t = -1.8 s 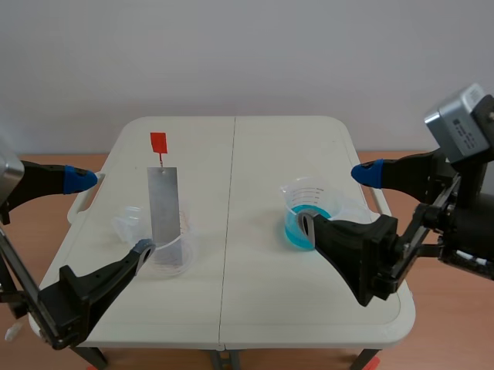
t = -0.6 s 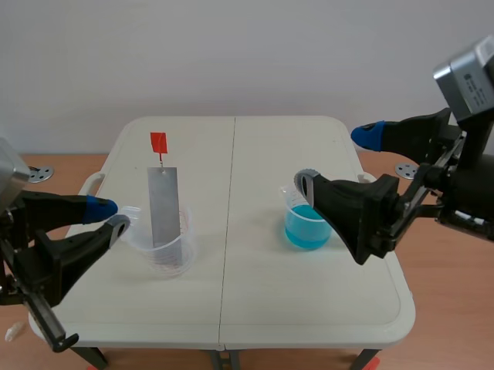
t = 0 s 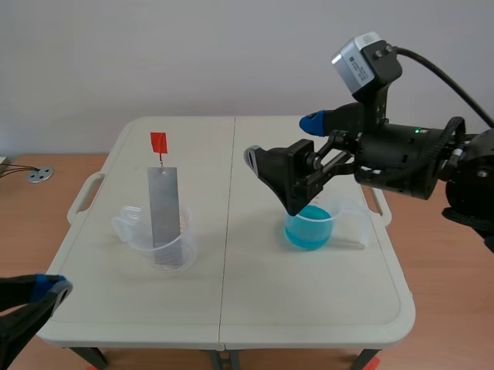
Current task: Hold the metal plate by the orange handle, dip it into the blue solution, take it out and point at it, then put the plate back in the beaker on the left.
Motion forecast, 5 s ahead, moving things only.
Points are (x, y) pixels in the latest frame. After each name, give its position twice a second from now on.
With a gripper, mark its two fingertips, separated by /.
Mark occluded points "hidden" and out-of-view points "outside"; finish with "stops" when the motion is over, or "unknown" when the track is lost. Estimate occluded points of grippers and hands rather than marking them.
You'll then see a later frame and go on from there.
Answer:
metal plate with orange handle: (164, 209) (164, 209) (164, 209) (164, 209) (164, 207) (163, 205) (153, 193) (137, 175) (130, 164) (132, 119) (208, 79)
robot's left gripper: (64, 285)/(64, 285) outside outside outside outside outside outside outside outside outside outside
robot's right gripper: (256, 152)/(306, 126) (212, 149)/(259, 133) (166, 149)/(214, 131) (138, 160)/(181, 138) (148, 157)/(168, 145) (158, 152)/(159, 151) (138, 152)/(139, 152) (137, 122)/(138, 121) (115, 106)/(116, 105) (121, 41)/(122, 40) (216, 3)/(217, 2)

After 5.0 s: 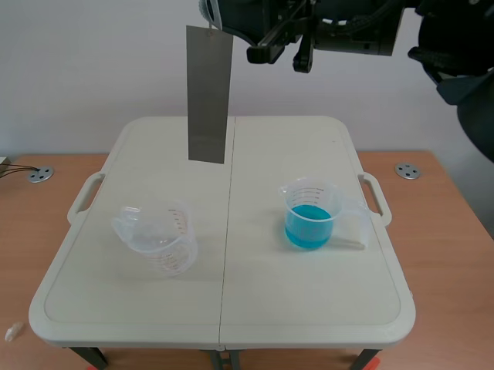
metal plate with orange handle: (208, 79) (260, 93) (311, 106) (332, 110) (333, 109) (333, 111) (333, 112) (333, 113) (333, 114) (327, 129) (322, 143)
robot's left gripper: outside outside (39, 178)/(39, 178) (140, 159)/(140, 159) (212, 153)/(212, 153) (253, 157)/(253, 157) (271, 163)/(271, 163) (270, 164)/(270, 164) (209, 128)/(209, 128) (91, 149)/(91, 149) outside
robot's right gripper: (216, 3)/(217, 2) (301, 2)/(302, 2) (346, 36)/(347, 36) (349, 44)/(350, 43) (349, 44)/(350, 43) (349, 45)/(350, 45) (349, 45)/(350, 45) (349, 47)/(350, 47) (349, 49)/(350, 48) (359, 57)/(360, 57) (341, 91)/(342, 91)

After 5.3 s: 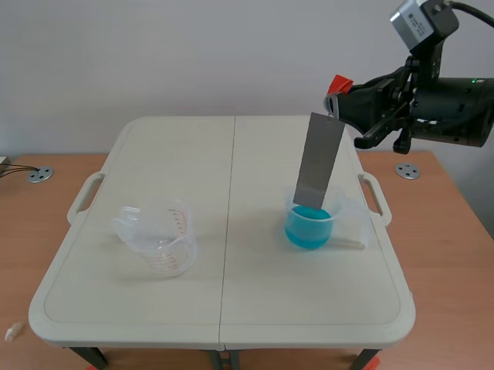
metal plate with orange handle: (320, 153) (320, 174) (307, 189) (307, 189) (307, 189) (307, 189) (307, 189) (307, 189) (310, 189) (313, 171) (315, 144)
robot's right gripper: (333, 100)/(334, 100) (327, 129)/(328, 128) (310, 149)/(311, 148) (311, 149)/(312, 148) (311, 149)/(312, 148) (311, 149)/(312, 148) (311, 148)/(312, 148) (311, 149)/(312, 148) (311, 147)/(312, 147) (315, 129)/(316, 128) (331, 86)/(332, 86)

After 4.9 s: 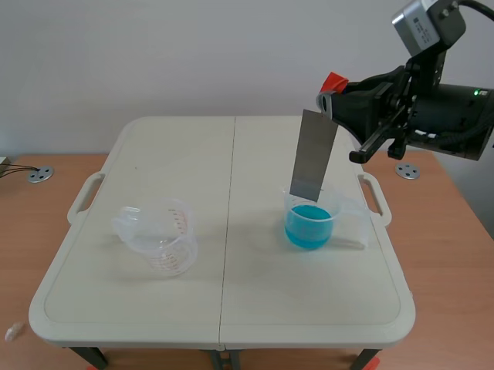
metal plate with orange handle: (315, 147) (314, 129) (313, 110) (313, 95) (315, 95) (316, 94) (317, 94) (317, 94) (317, 93) (312, 86) (284, 60)
robot's left gripper: outside outside outside (47, 164)/(47, 164) (173, 161)/(173, 161) (232, 168)/(232, 168) (268, 164)/(268, 164) (267, 165)/(267, 165) (177, 150)/(177, 150) (24, 215)/(24, 215) outside
robot's right gripper: (328, 97)/(329, 96) (330, 66)/(331, 66) (337, 40)/(338, 39) (337, 23)/(338, 22) (337, 24)/(338, 23) (337, 24)/(338, 23) (337, 24)/(338, 23) (337, 24)/(338, 23) (337, 24)/(338, 23) (337, 15)/(338, 14) outside

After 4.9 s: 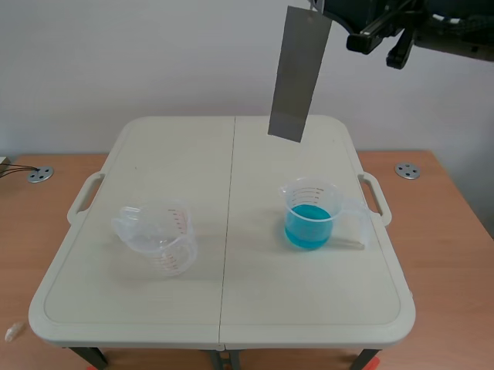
metal plate with orange handle: (299, 62) (223, 51) (151, 61) (118, 86) (117, 116) (127, 142) (138, 165) (147, 189) (154, 209) (164, 217) (164, 210)
robot's right gripper: outside outside outside outside (92, 45)/(93, 45) (108, 75)/(110, 75) (123, 104)/(124, 103) (138, 131)/(139, 131) (145, 162)/(146, 162) (150, 173)/(158, 168) (135, 180)/(185, 154)

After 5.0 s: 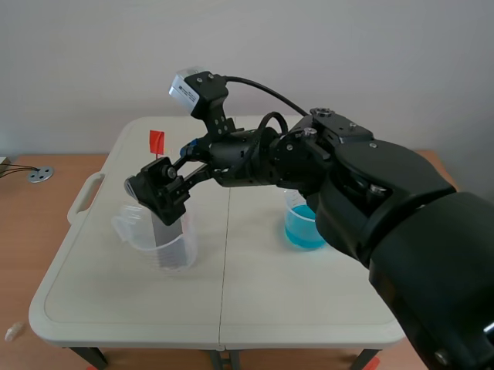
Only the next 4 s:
robot's left gripper: outside outside outside outside (37, 123)/(108, 171) (105, 153)/(171, 203) (104, 159)/(170, 207) stops
robot's right gripper: (135, 180)/(185, 154) (170, 159)/(218, 139) (230, 156)/(278, 129) (278, 194)/(326, 157) (315, 226)/(366, 179) (320, 232)/(371, 181) (323, 237)/(374, 184) stops

